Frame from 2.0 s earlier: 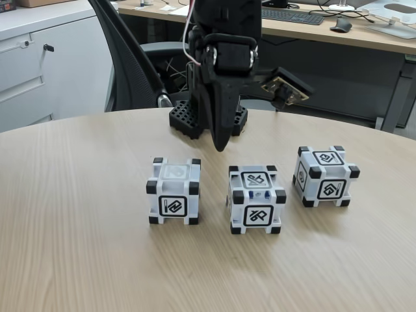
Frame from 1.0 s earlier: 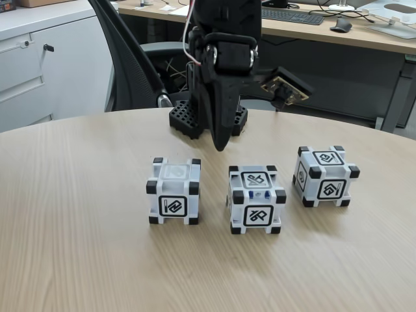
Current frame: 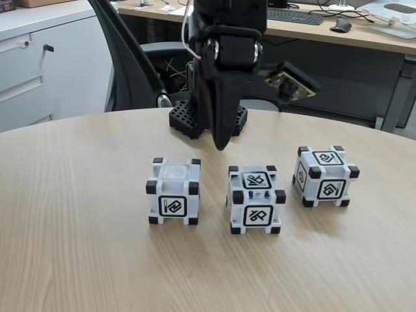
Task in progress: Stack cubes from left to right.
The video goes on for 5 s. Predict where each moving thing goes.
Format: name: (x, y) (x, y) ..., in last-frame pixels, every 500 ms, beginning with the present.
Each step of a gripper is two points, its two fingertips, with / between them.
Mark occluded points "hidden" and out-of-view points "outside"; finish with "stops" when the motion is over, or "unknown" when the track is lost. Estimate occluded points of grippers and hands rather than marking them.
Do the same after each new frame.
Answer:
white cube with black corners: (326, 176) (326, 176) (326, 176) (326, 176) (326, 176) (326, 176) (322, 174) (318, 172) (322, 164) (323, 135) (237, 128)
gripper: (223, 153)/(223, 153) (229, 147)/(229, 147) (245, 161)/(245, 161) (329, 143)/(351, 151) (319, 150)/(367, 180) (307, 161)/(346, 201) (310, 166)/(333, 188) (314, 160)/(339, 180) (321, 154)/(348, 171) (326, 131)/(359, 132) (245, 139)/(263, 139)

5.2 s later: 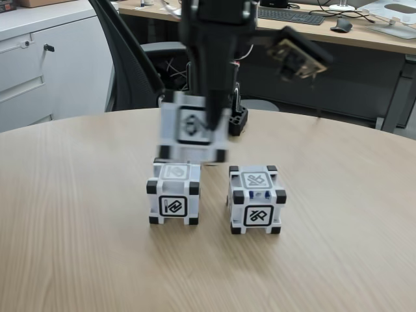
white cube with black corners: (194, 127) (179, 131) (184, 127) (187, 123) (194, 123) (191, 122) (178, 120) (170, 124) (168, 132) (166, 140) (170, 150)
gripper: (206, 138)/(211, 138) (196, 135)/(193, 142) (198, 128)/(197, 137) (193, 124)/(205, 133) (194, 118)/(216, 131) (195, 115)/(219, 129) (176, 113)/(192, 127) (174, 115)/(188, 129) (171, 127)/(183, 144) (171, 133)/(183, 150) (170, 133)/(189, 155)

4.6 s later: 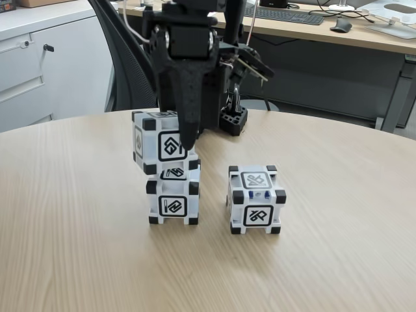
white cube with black corners: (165, 142) (171, 153) (177, 153) stops
white cube with black corners and blue marks: (256, 200) (256, 200) (256, 200) (256, 200) (256, 200) (256, 200) (255, 198) (253, 190) (268, 171) (273, 138) (221, 128)
gripper: (171, 133)/(184, 151) (170, 132)/(190, 156) (206, 136)/(244, 159) (243, 134)/(294, 158) (254, 143)/(298, 164) (250, 158)/(278, 189) (246, 169)/(261, 208) (242, 183)/(247, 216) (251, 188)/(261, 216) (266, 152)/(287, 159) (197, 148)/(199, 152)

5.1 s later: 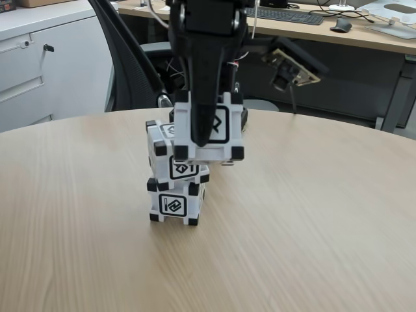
white cube with black corners and blue marks: (209, 127) (209, 86) (209, 45) (210, 43) (208, 76) (221, 91) (214, 94) (192, 93) (171, 92) (161, 102) (161, 109)
gripper: (196, 148)/(199, 152) (193, 97)/(196, 71) (201, 64)/(197, 46) (205, 62)/(201, 56) (204, 90)/(198, 101) (204, 100)/(198, 117) (233, 101)/(237, 118) (192, 100)/(189, 117) (166, 96)/(155, 113) (165, 96)/(154, 115) (165, 94)/(154, 119)

